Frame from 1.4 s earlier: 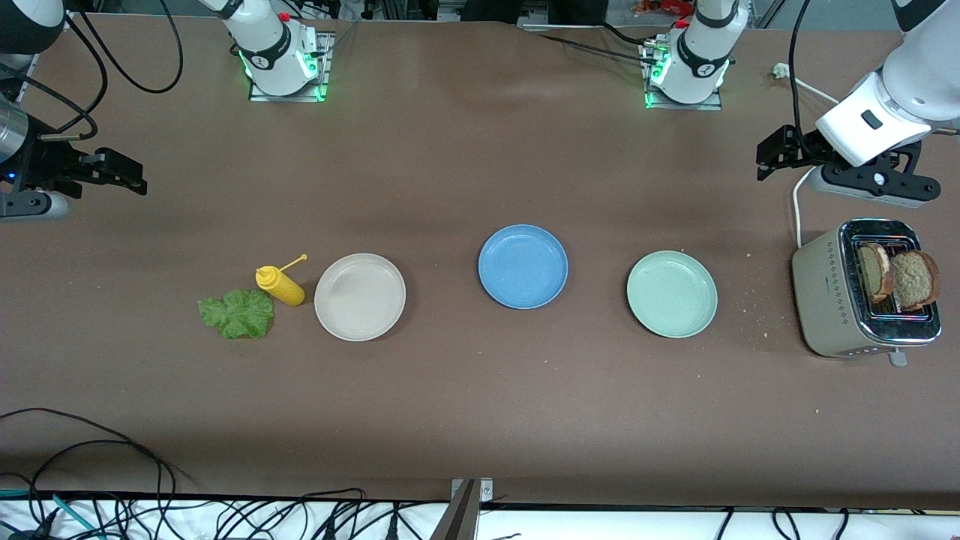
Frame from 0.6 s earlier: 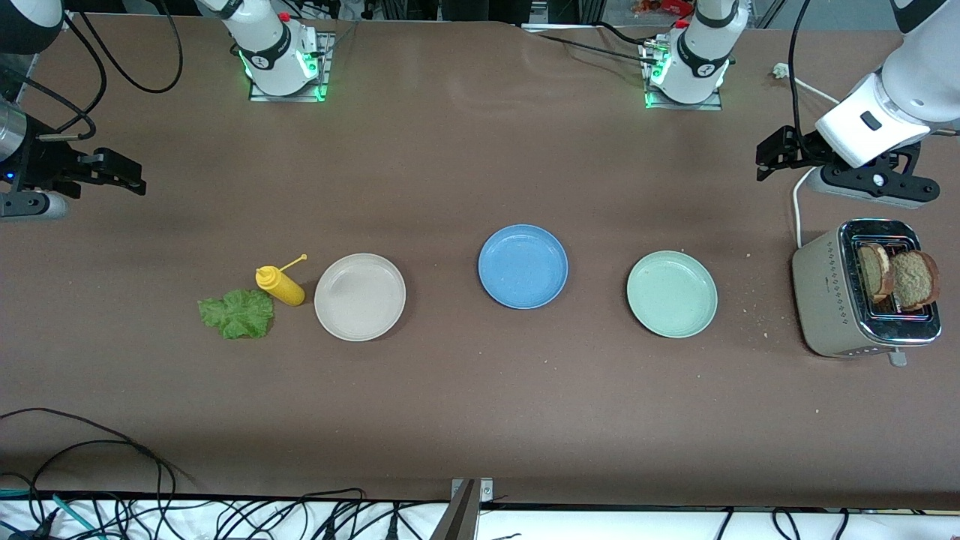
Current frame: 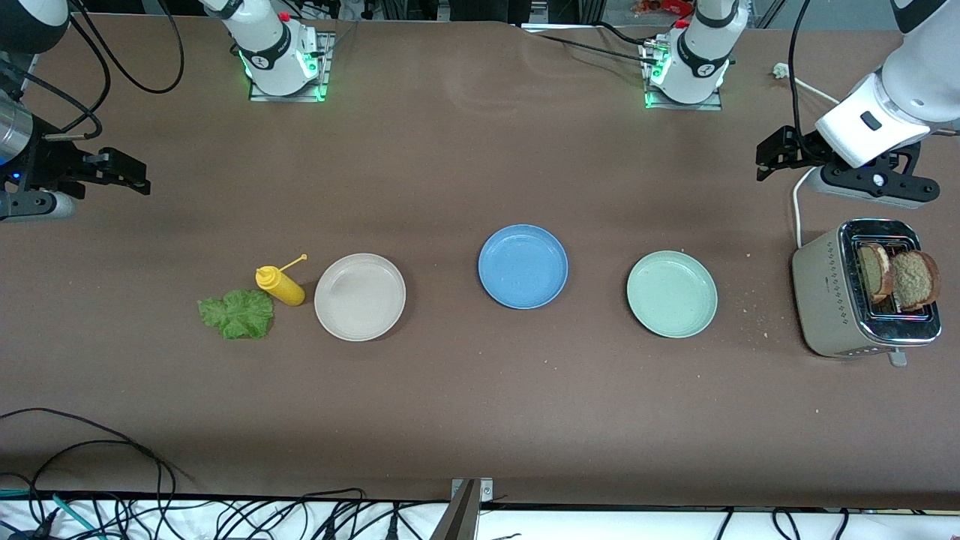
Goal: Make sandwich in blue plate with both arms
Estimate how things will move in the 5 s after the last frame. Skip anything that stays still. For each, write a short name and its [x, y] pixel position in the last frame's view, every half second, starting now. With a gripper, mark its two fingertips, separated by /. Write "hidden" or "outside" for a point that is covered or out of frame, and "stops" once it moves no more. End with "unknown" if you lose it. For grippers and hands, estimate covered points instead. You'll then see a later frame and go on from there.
robot's right gripper: [84, 193]/[144, 189] [84, 193]/[144, 189] [81, 193]/[141, 190] [76, 192]/[136, 190] [66, 192]/[128, 189] [63, 191]/[125, 189] [69, 194]/[131, 191] stops

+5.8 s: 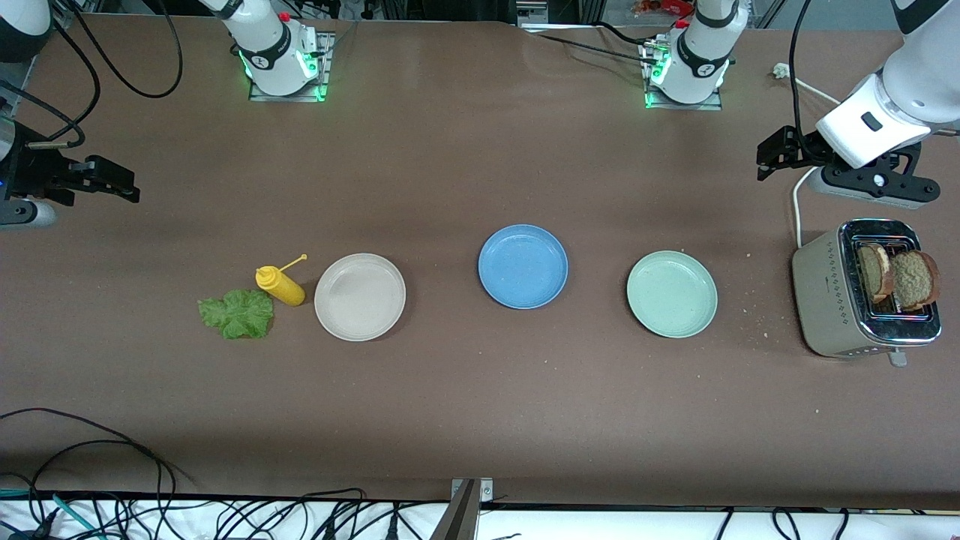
slice of brown bread: [876, 273] [876, 273] [876, 273] [876, 273] [876, 273] [876, 273] [876, 273] [876, 274] [868, 258] [859, 243] [739, 231]
robot's left gripper: [762, 174]/[822, 186] [762, 174]/[822, 186] [762, 174]/[822, 186] [766, 176]/[826, 187] [800, 198]/[859, 203] [844, 235]/[904, 238] [862, 269]/[917, 274] [856, 269]/[893, 273] [874, 265]/[882, 265] [894, 236]/[903, 237] [758, 206]/[763, 209]
robot's right gripper: [74, 200]/[134, 197] [73, 200]/[131, 198] [68, 200]/[123, 198] [67, 189]/[122, 188] [65, 189]/[125, 187] [64, 189]/[124, 187] [59, 185]/[118, 182] [32, 170]/[93, 167] [33, 174]/[94, 171] [35, 180]/[96, 176] [47, 199]/[106, 195]

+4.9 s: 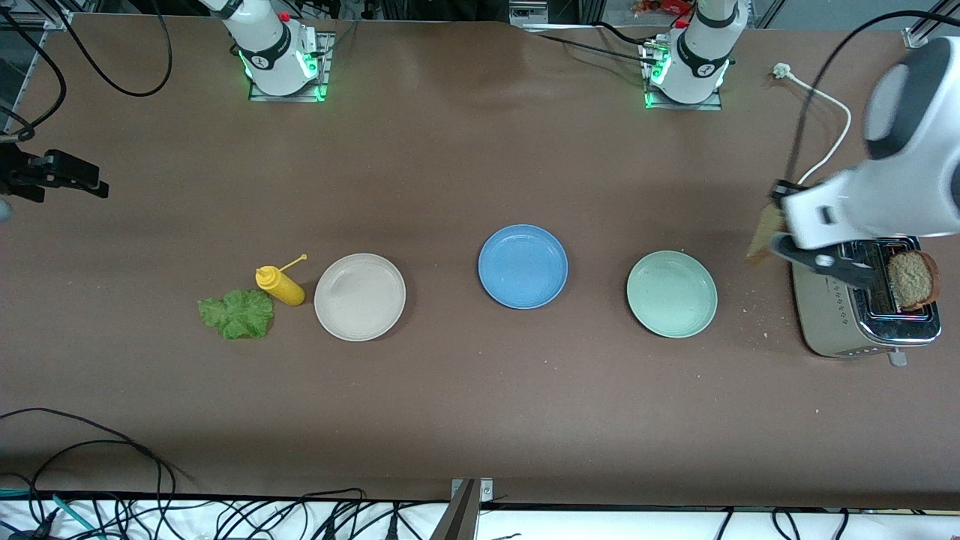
slice of brown bread: [768, 233] [608, 230] [526, 243] [513, 254] [519, 260] [525, 266] stops
robot's left gripper: [788, 210]/[793, 212] [617, 209]/[620, 212] [533, 244]/[535, 246] [524, 247]/[527, 250] [548, 258]/[562, 274] [601, 259]/[625, 289] [676, 234]/[715, 269] [716, 195]/[772, 223] [755, 171]/[817, 186] stops
robot's right gripper: [45, 196]/[104, 192] [67, 231]/[124, 226] [92, 265]/[145, 262] [95, 270]/[149, 266] [96, 271]/[149, 267] [108, 280]/[159, 276] [140, 299]/[187, 296] [190, 322]/[233, 316] [204, 325]/[244, 319] [221, 327]/[240, 324] [222, 325]/[226, 324]

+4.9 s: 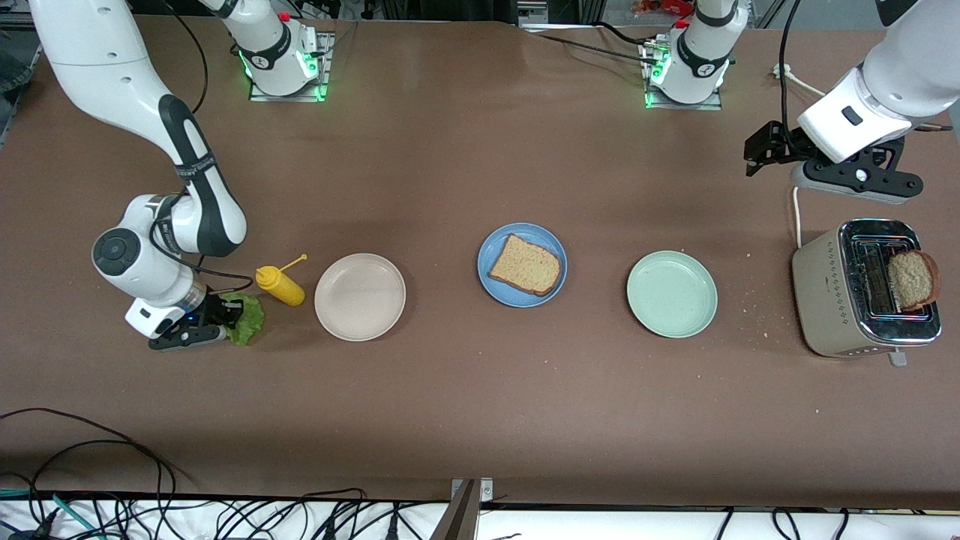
green lettuce leaf: [237, 318] [215, 298] [186, 264] [257, 258] [366, 257] [457, 252] [508, 254] [528, 255] stops
robot's right gripper: [225, 326]/[228, 325] [204, 308]/[207, 307] [179, 274]/[182, 273] [246, 268]/[250, 268] [355, 266]/[359, 266] [444, 252]/[447, 253] [495, 253]/[498, 254] [520, 254]/[523, 255] [519, 259]/[522, 261] [507, 256]/[533, 270] [502, 260]/[540, 279]

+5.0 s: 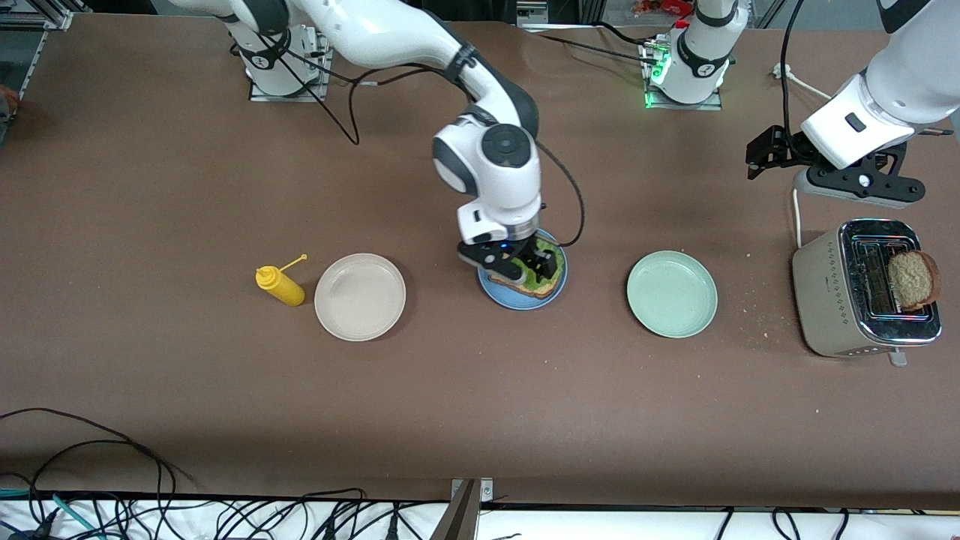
robot's right gripper: [501, 260]/[539, 279] [407, 267]/[452, 282] [313, 272]/[364, 273] [232, 277]/[281, 259] [201, 288]/[238, 255] [204, 307]/[222, 265] [212, 320]/[217, 274] [207, 315]/[209, 271] [236, 309]/[236, 269] [262, 304]/[261, 266] [281, 307]/[279, 269]

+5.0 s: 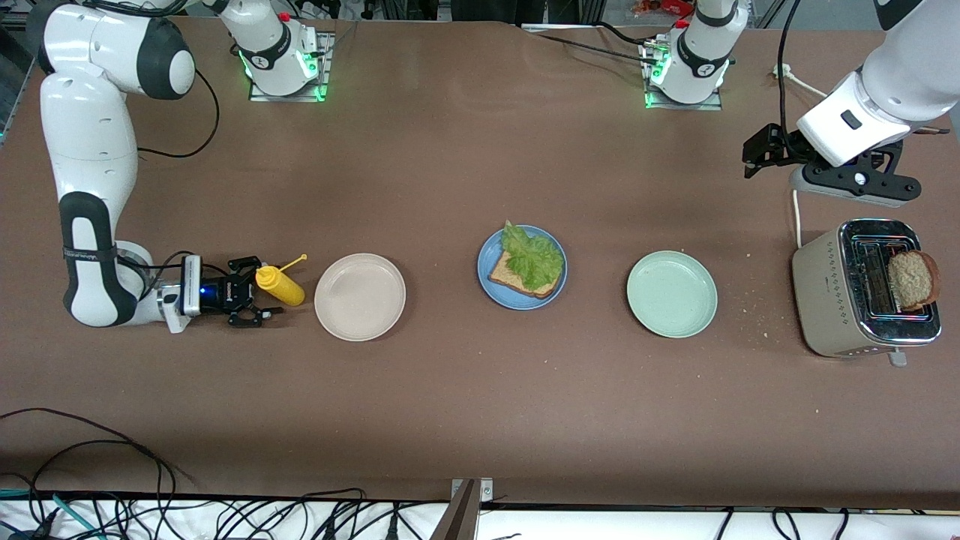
yellow mustard bottle: [281, 285] [281, 285] [279, 288] [276, 293] [270, 300] [284, 307] [316, 305] [353, 289] [388, 270] [402, 241] [414, 216]
robot's left gripper: [749, 172]/[809, 183] [750, 172]/[810, 183] [750, 172]/[810, 183] [750, 172]/[810, 183] [750, 172]/[810, 183] [751, 173]/[811, 184] [751, 174]/[810, 185] [751, 174]/[810, 185] [763, 178]/[822, 187] stops
robot's right gripper: [281, 307]/[280, 269] [298, 308]/[296, 273] [307, 300]/[307, 289] [310, 298]/[310, 296] [305, 299]/[305, 297] [295, 309]/[295, 308] [328, 300]/[328, 299] [348, 280]/[348, 279] [370, 260]/[371, 259] [389, 245]/[390, 244] [399, 215]/[400, 213]

